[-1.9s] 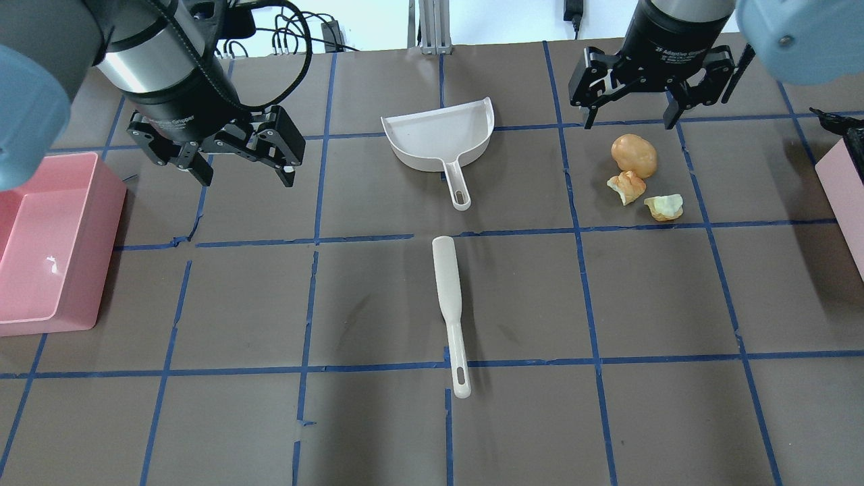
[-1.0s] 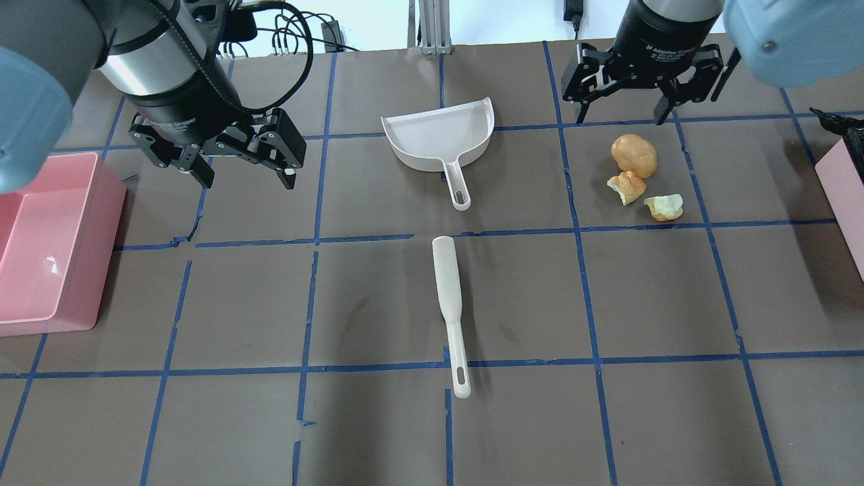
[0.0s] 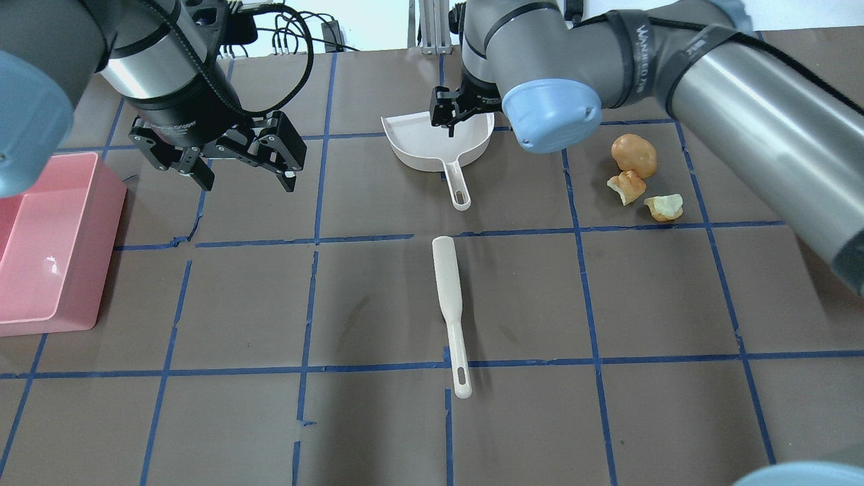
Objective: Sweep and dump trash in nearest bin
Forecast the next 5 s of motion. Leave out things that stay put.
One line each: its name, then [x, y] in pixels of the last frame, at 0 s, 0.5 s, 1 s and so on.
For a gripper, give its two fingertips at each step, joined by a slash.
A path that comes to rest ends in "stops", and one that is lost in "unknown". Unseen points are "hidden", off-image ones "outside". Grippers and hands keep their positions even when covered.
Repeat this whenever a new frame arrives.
white dustpan: [440, 142] [440, 142] [440, 142] [440, 142] [442, 142] [443, 132] [467, 109] [530, 99] [615, 126] [701, 153] [755, 173]
robot's left gripper: [215, 183]/[290, 184] [214, 184]/[289, 185] [214, 186]/[289, 187] [214, 186]/[289, 187] [214, 186]/[289, 187] [213, 187]/[288, 188] [213, 187]/[288, 188] [216, 189]/[291, 190] [266, 221]/[338, 222] [341, 263]/[411, 263] [375, 289]/[441, 289]
robot's right gripper: [453, 133]/[509, 128] [432, 172]/[482, 167] [433, 194]/[481, 189] [432, 202]/[475, 198] [441, 203]/[469, 199] [449, 195]/[466, 193] [480, 163]/[497, 158] [594, 137]/[610, 130] [751, 144]/[763, 133] [863, 175]/outside outside

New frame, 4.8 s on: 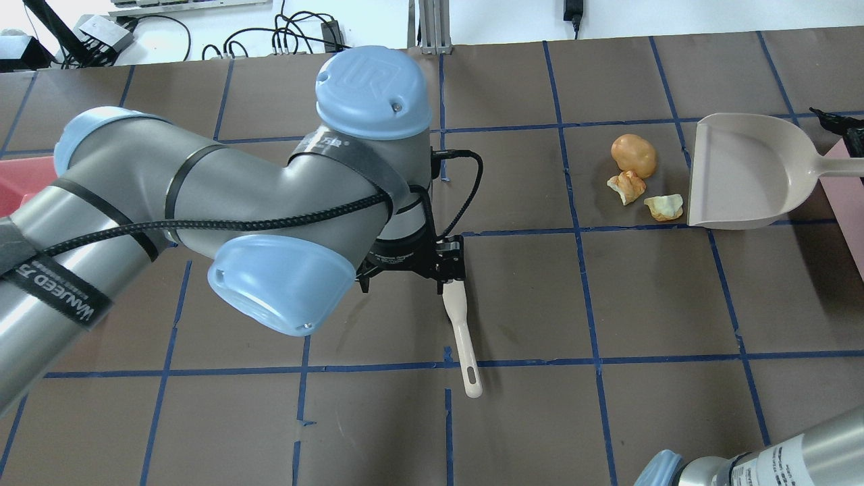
white dustpan: [756, 170] [752, 179] [748, 188] [744, 197] [739, 192] [733, 187] [730, 185] [727, 185] [725, 185] stops
white hand brush: [456, 309] [456, 309] [456, 309] [456, 309] [457, 309] [457, 309] [462, 309] [467, 303] [491, 259] [549, 217] [596, 210]
robot's left gripper: [368, 285]/[436, 286] [398, 302]/[462, 299] [426, 328]/[485, 328] [439, 355]/[494, 355] [440, 362]/[495, 362] [444, 365]/[492, 365] [459, 367]/[475, 367] [461, 361]/[477, 360] [478, 325]/[494, 324] [547, 262]/[563, 260] [606, 259]/[621, 258]
robot's right gripper: outside outside outside [858, 186]/[852, 169] [855, 180]/[849, 164] [846, 175]/[840, 160] [838, 174]/[833, 158] [836, 174]/[831, 158] [832, 175]/[827, 159] [828, 177]/[823, 161] [826, 178]/[821, 163]

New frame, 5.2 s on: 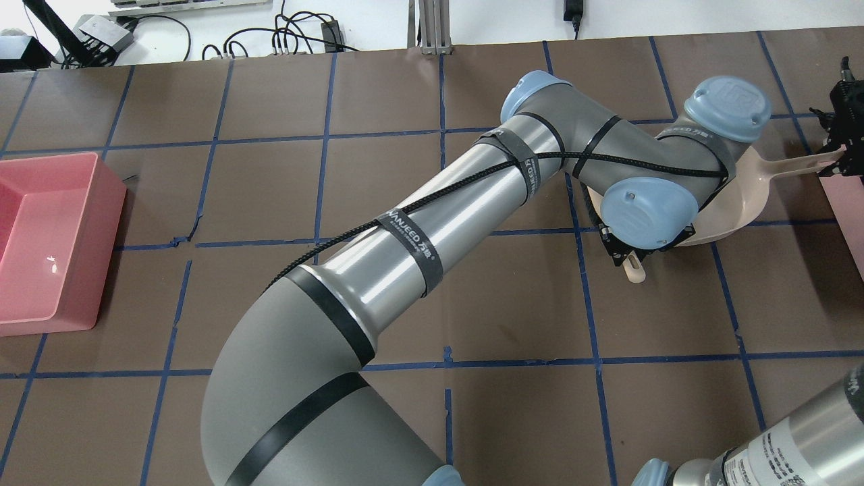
white hand brush: [605, 213] [602, 220] [610, 220] [619, 225] [629, 229] [639, 234] [642, 233] [648, 229] [655, 225] [663, 220] [663, 211]
robot's left gripper: [614, 260]/[630, 258] [619, 266]/[633, 261] [635, 261]/[648, 254] [648, 263]/[660, 256] [657, 267]/[669, 259] [664, 273]/[676, 265] [664, 274]/[678, 268] [663, 273]/[678, 269] [664, 268]/[680, 266] [662, 265]/[678, 267] [654, 258]/[670, 262]

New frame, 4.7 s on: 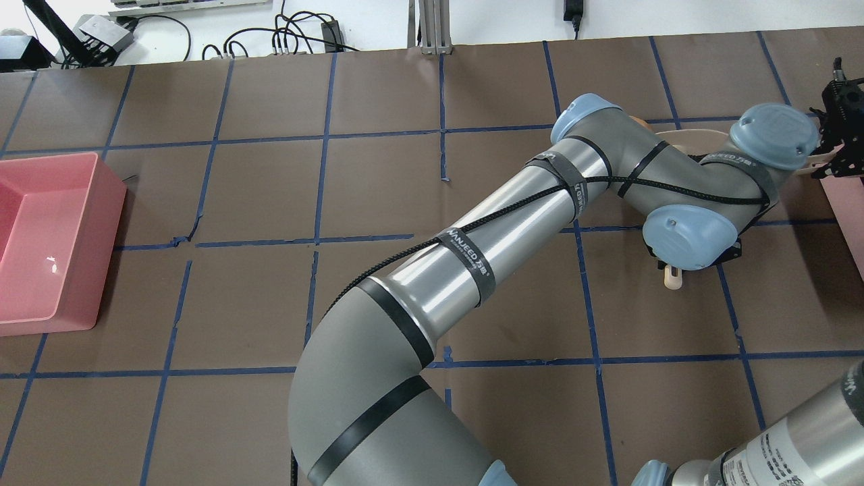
white hand brush: [666, 219] [661, 206] [657, 194] [611, 152] [603, 141] [615, 146] [631, 158] [657, 187] [670, 187] [671, 167] [657, 152]
round brown bun: [636, 138] hidden hidden [639, 139] [643, 143] [651, 148] [656, 153] hidden hidden hidden [681, 187]
pale bread piece: hidden hidden hidden [690, 197] [690, 196] [690, 194] [695, 195] [715, 203] hidden [713, 201] [713, 200]
robot's left gripper: [659, 263]/[675, 266] [652, 252]/[668, 257] [644, 238]/[660, 243] [580, 190]/[595, 193] [562, 173]/[575, 178] [562, 176]/[575, 182] [598, 203]/[611, 209] [643, 235]/[658, 238] [666, 240]/[683, 240] [658, 218]/[675, 218] [640, 204]/[657, 204]

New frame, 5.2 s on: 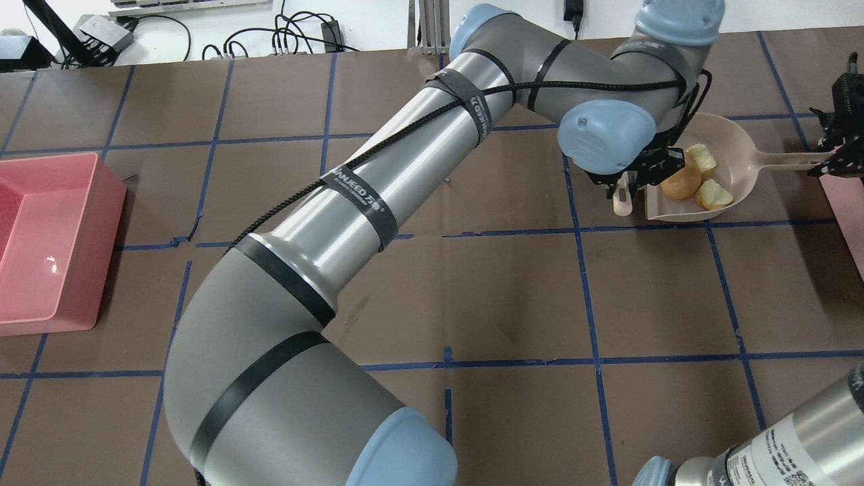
white dustpan: [709, 167] [737, 157] [772, 135] hidden hidden hidden hidden hidden hidden hidden hidden
white hand brush: [626, 139] [522, 169] [452, 258] [453, 272] [454, 287] [455, 301] [452, 303] [449, 306] stops
round brown bun: [679, 178] [707, 165] [740, 143] hidden hidden hidden hidden hidden hidden hidden hidden
orange-crusted bread piece: [699, 159] [729, 151] [767, 131] hidden hidden hidden hidden hidden hidden hidden hidden
pale bread piece: [713, 196] [740, 188] [775, 167] hidden hidden hidden hidden hidden hidden hidden hidden
robot's left gripper: [605, 193]/[622, 193] [508, 228]/[526, 229] [436, 318]/[452, 319] [435, 360]/[452, 362] [447, 361]/[464, 362] [448, 357]/[464, 358] [444, 357]/[461, 358] [439, 363]/[455, 364] stops
robot's right gripper: [812, 177]/[811, 162] [844, 180]/[844, 165] outside outside outside outside outside outside outside outside outside

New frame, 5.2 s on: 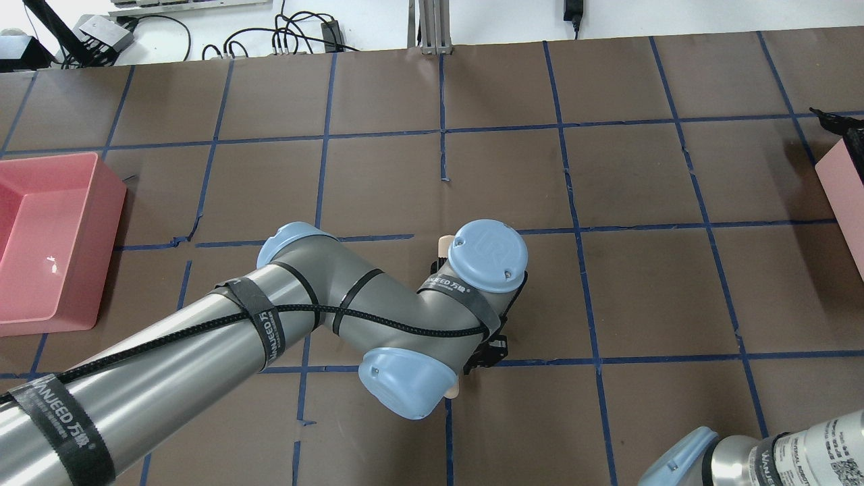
white dustpan: hidden hidden hidden [821, 74] [713, 60] [599, 73] [495, 100] [441, 128] [435, 135] stops
robot's left gripper: [430, 365]/[463, 367] [426, 361]/[471, 363] [413, 301]/[472, 304] [329, 209]/[396, 209] [262, 157]/[337, 158] [249, 157]/[323, 157] [242, 163]/[315, 165] stops
robot's right gripper: outside outside outside outside [802, 97]/[819, 87] [648, 116]/[667, 110] [517, 151]/[536, 147] [450, 183]/[467, 180] [443, 188]/[460, 185] [441, 191]/[458, 188] [436, 190]/[467, 184]

